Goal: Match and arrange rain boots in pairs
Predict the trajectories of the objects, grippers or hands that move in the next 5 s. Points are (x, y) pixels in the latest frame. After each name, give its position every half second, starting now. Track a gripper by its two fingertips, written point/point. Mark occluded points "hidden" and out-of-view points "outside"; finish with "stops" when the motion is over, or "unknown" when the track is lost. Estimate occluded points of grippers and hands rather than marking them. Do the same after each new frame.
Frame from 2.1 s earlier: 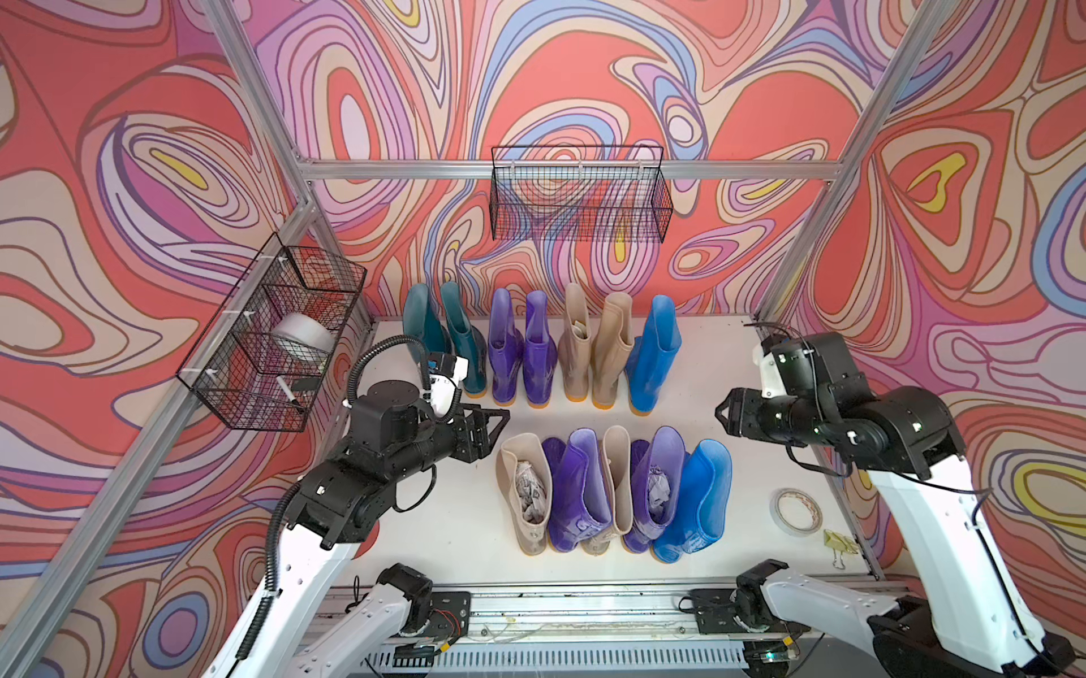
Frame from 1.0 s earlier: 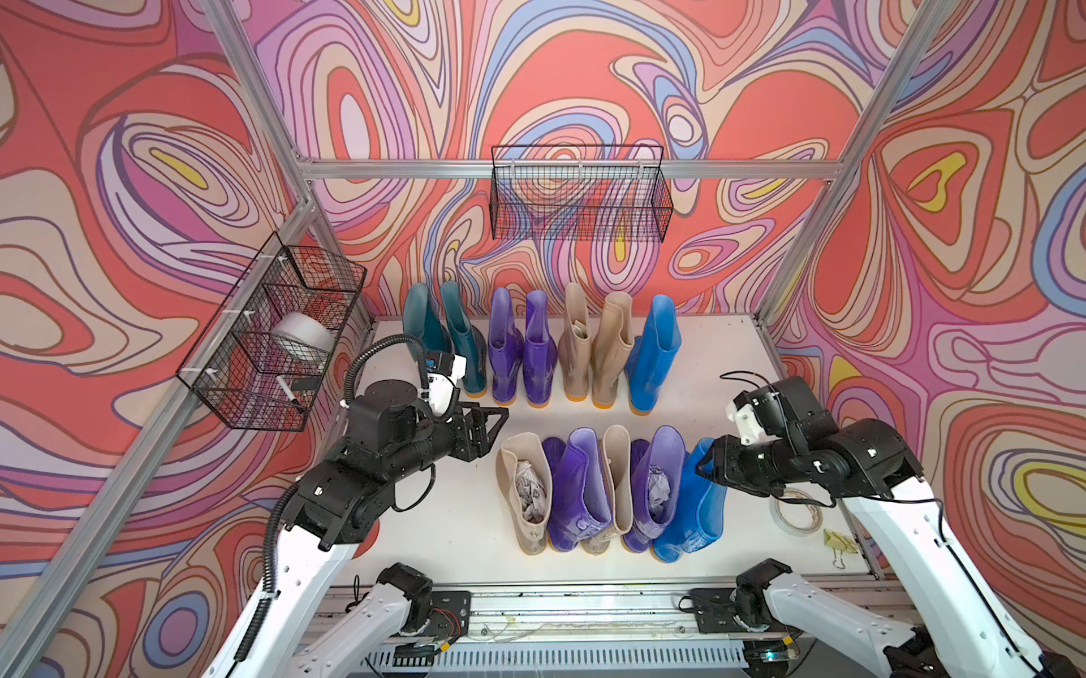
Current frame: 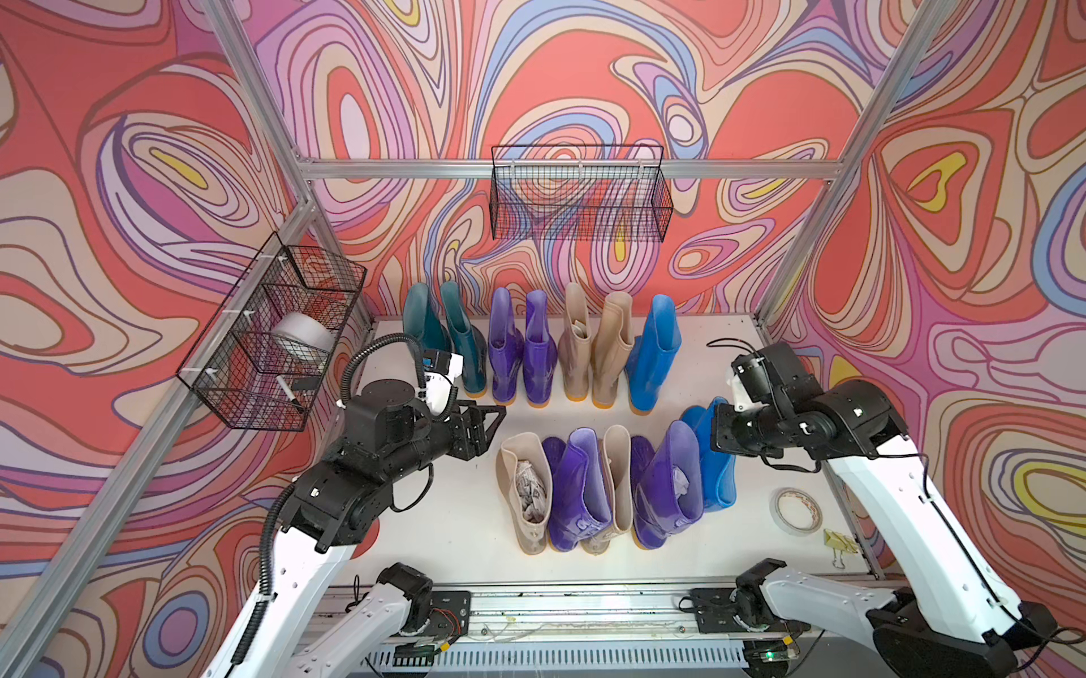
blue rain boot: (711, 454) (716, 424) (720, 401) (705, 371) (692, 355) (689, 350) (688, 348) stops
robot's right gripper: (712, 437)/(714, 437) (730, 403)/(732, 403) (733, 372)/(735, 373) (716, 346)/(717, 346) (698, 329)/(700, 329) (692, 321)/(697, 321) (685, 311)/(699, 311) (682, 305)/(703, 306) (698, 288)/(725, 289) (691, 322)/(719, 322) (643, 405)/(667, 401)

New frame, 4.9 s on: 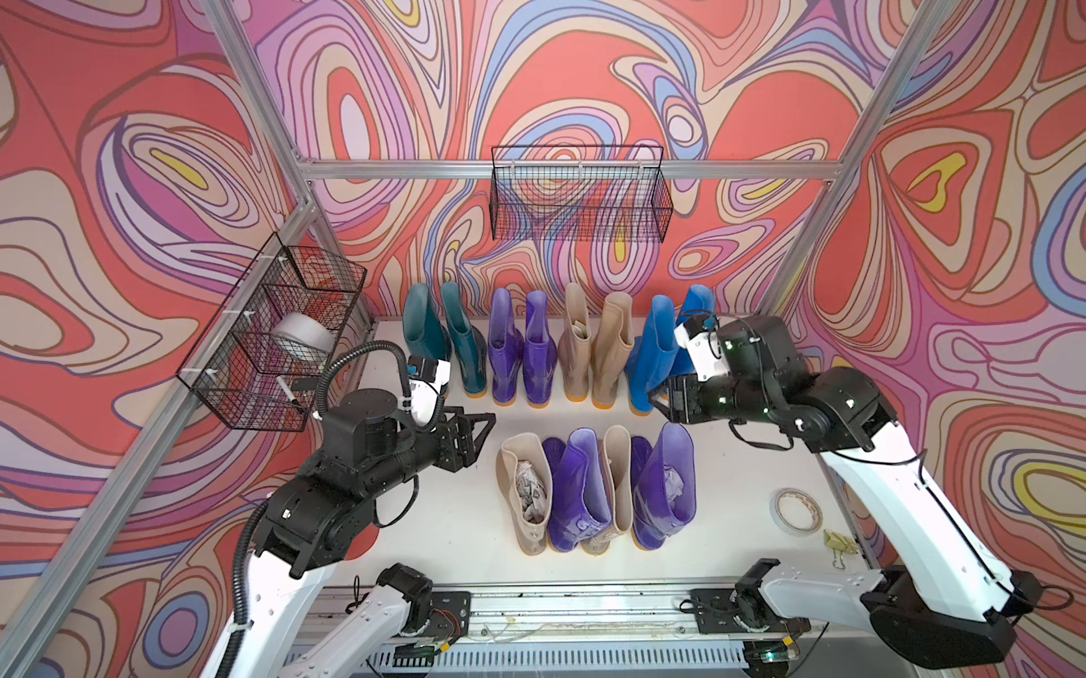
purple rain boot: (663, 485) (663, 485) (663, 485) (663, 485) (665, 485) (691, 483) (723, 503) stops
robot's right gripper: (649, 396)/(673, 393) (647, 428)/(677, 424) (657, 440)/(694, 436) (655, 452)/(692, 448) (670, 458)/(677, 458) (711, 445)/(714, 445) (720, 459)/(733, 459) (708, 439)/(726, 438) (583, 431)/(604, 423) (570, 457)/(596, 448) (573, 460)/(600, 451)

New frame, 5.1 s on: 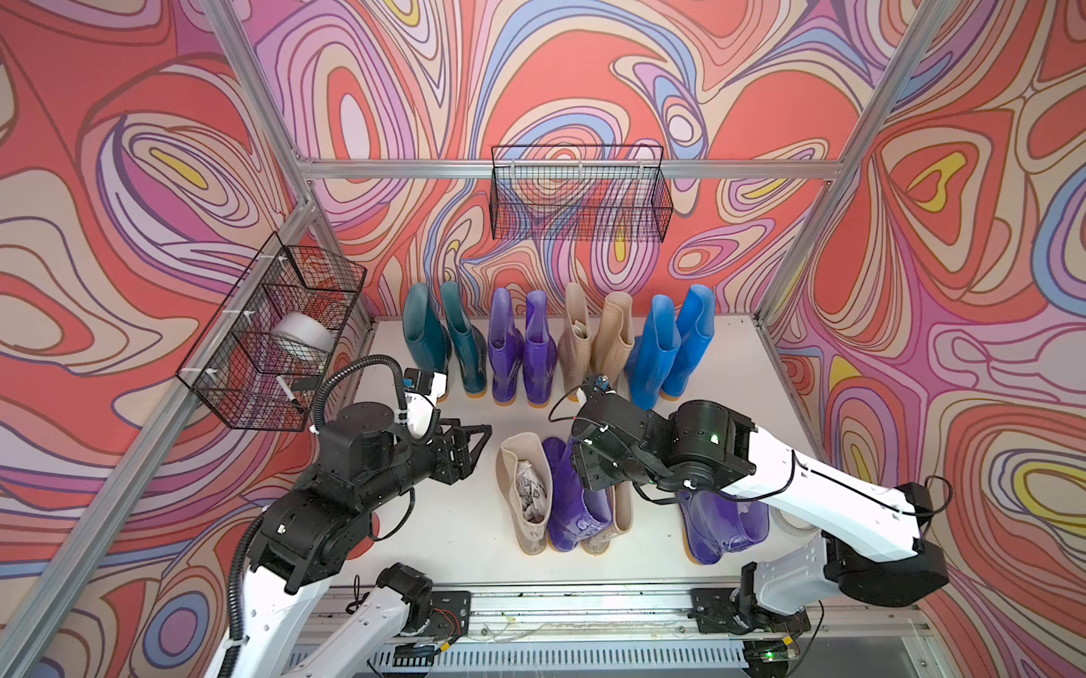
beige rain boot: (524, 492) (524, 492) (524, 492) (524, 492) (524, 492) (524, 492) (526, 493) (526, 493) (515, 491) (524, 419) (606, 324)
robot's left gripper: (462, 423)/(491, 429) (461, 423)/(490, 430) (461, 425)/(490, 432) (459, 426)/(488, 433) (456, 428)/(486, 436) (452, 430)/(483, 437) (446, 433)/(477, 441) (442, 436)/(474, 444) (438, 438)/(470, 445) (425, 433)/(459, 440) (426, 429)/(460, 435)
robot's right gripper: (573, 460)/(600, 451) (575, 467)/(603, 459) (569, 471)/(596, 462) (550, 456)/(577, 446) (519, 473)/(551, 459) (507, 483)/(540, 468) (509, 491)/(541, 477) (517, 489)/(531, 482) (514, 477)/(518, 474) (510, 408)/(514, 406) (645, 285)/(650, 283)

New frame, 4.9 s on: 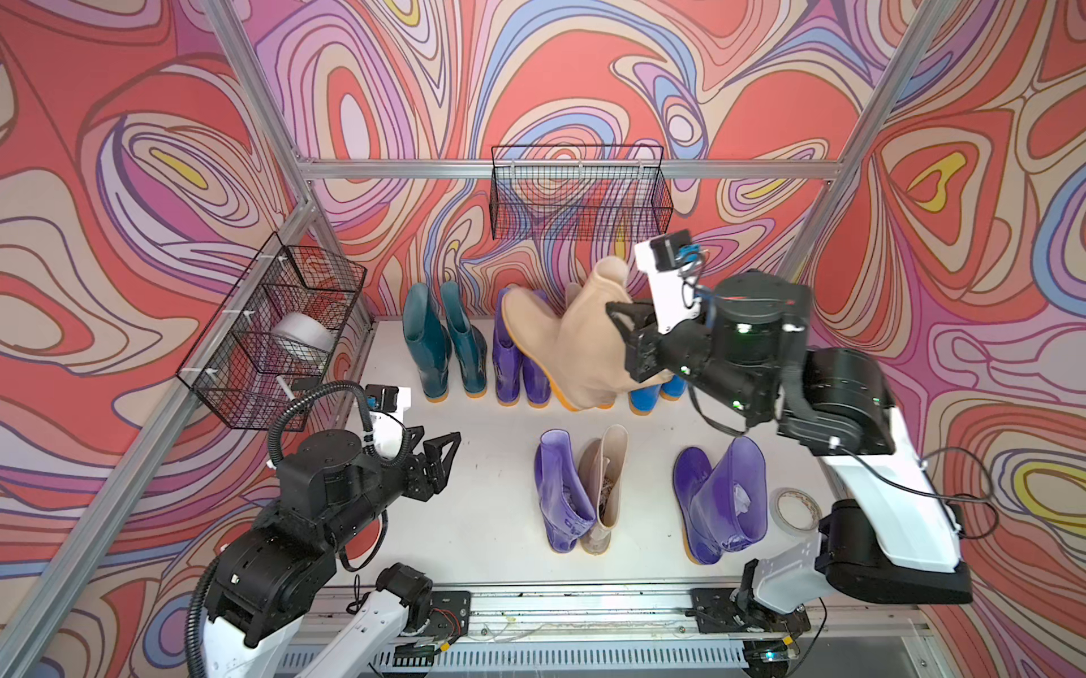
beige rain boot: (577, 341) (723, 256) (843, 320) (886, 356) (894, 353) (859, 349) (819, 344) (769, 342) (774, 316) (782, 298) (787, 290)
robot's left gripper: (426, 429)/(460, 435) (433, 428)/(467, 434) (447, 426)/(478, 432) (463, 420)/(493, 426) (474, 414)/(502, 419) (477, 415)/(504, 420) (475, 418)/(502, 424) stops
robot's right gripper: (609, 307)/(613, 305) (790, 225)/(796, 224) (914, 266)/(922, 266) (982, 306)/(987, 307) (996, 292)/(1002, 293) (936, 288)/(943, 289) (869, 282)/(875, 282) (801, 272)/(806, 272) (839, 251)/(844, 251) (817, 252)/(821, 252) (831, 242)/(835, 243)

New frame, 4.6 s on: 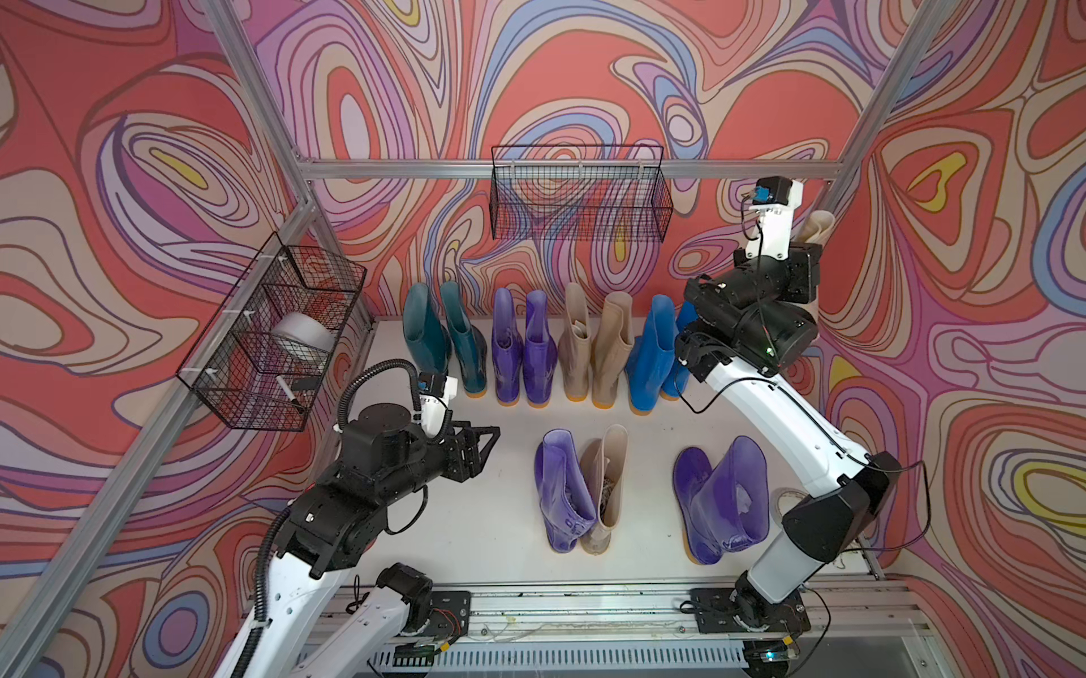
beige rain boot: (781, 297) (788, 288) (807, 274) (836, 266) (752, 353) (750, 369) (744, 379) (736, 369) (731, 365) (724, 359) (715, 354)
robot's right gripper: (815, 249)/(819, 249) (833, 240)/(836, 240) (840, 223)/(844, 224) (880, 194)/(885, 194) (780, 286)/(783, 286) (787, 296)/(790, 296) (770, 318)/(773, 318) (762, 312)/(764, 313) (746, 315)/(748, 316) (741, 311)/(743, 311) (715, 302)/(717, 302)

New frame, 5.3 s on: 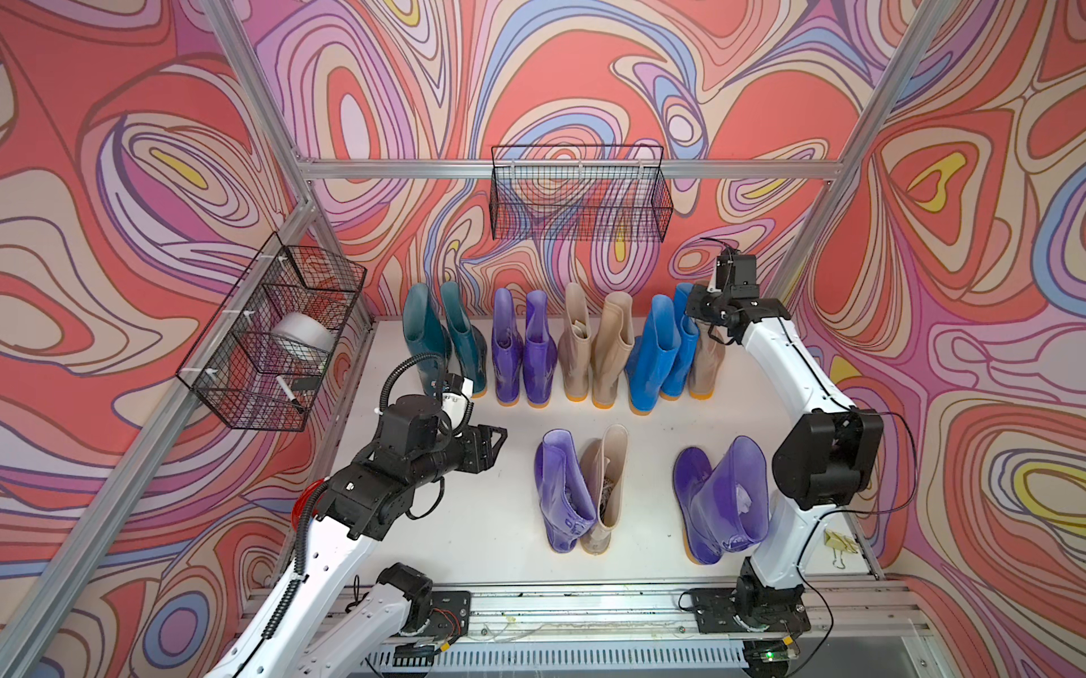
beige rain boot: (602, 488) (602, 488) (602, 488) (602, 488) (602, 488) (602, 488) (602, 488) (602, 488) (608, 487) (638, 460) (674, 445)
robot's right gripper: (694, 300)/(697, 301) (692, 301)/(694, 302) (699, 308)/(718, 314) (705, 297)/(732, 307) (719, 289)/(751, 299) (641, 367)/(675, 367) (596, 442)/(637, 438) (599, 462)/(631, 460) (615, 468)/(618, 468) (645, 429)/(647, 429) (681, 411)/(683, 412)

